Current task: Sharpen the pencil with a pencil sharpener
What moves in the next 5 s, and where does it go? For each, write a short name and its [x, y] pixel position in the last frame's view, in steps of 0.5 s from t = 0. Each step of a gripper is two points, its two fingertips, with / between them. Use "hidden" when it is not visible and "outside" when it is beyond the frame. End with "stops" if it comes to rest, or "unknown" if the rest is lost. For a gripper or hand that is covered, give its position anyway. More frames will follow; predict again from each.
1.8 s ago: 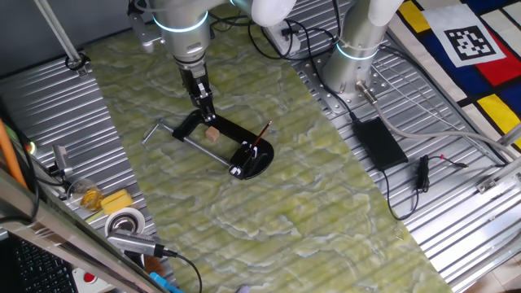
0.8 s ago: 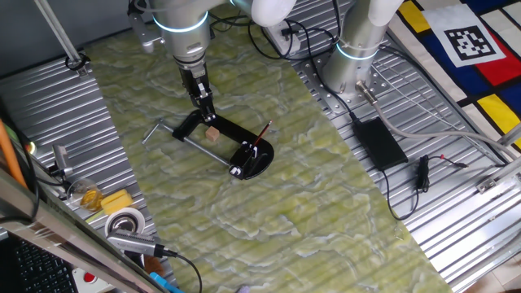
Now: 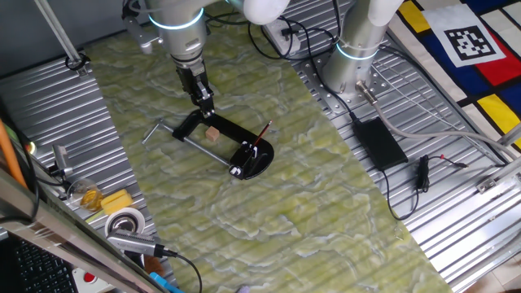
gripper: [208, 116]/[195, 98] [205, 112]/[199, 105] [202, 109]/[202, 109] [202, 109]/[202, 109] [202, 108]/[202, 108] [202, 109]/[202, 109] [204, 121]/[204, 121] [214, 145]/[214, 145] [217, 148]/[217, 148] [216, 149]/[216, 149] [220, 157]/[220, 157]

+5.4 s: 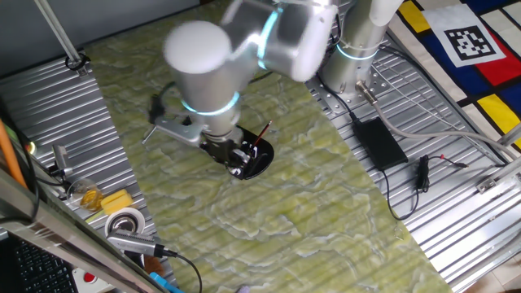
gripper: [230, 167]/[230, 167] [237, 171]/[230, 169] [236, 173]/[229, 171] [237, 174]/[230, 172] [237, 175]/[231, 173] [237, 176]/[231, 173] [236, 176]/[233, 174] [237, 178]/[234, 176] [240, 181]/[237, 180] [242, 184]/[239, 183] [242, 186]/[240, 185]

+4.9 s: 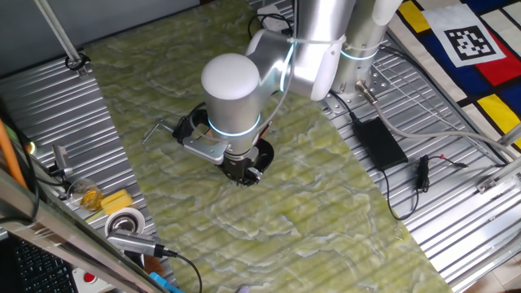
gripper: [242, 185]/[240, 184] [242, 187]/[239, 186] [241, 188]/[238, 187] [239, 188]/[236, 187] [236, 185]/[233, 184] [231, 183]/[229, 182] [228, 179]/[226, 178] [223, 174]/[221, 174] [223, 172]/[220, 172] [223, 172]/[221, 171] [231, 178]/[228, 177]

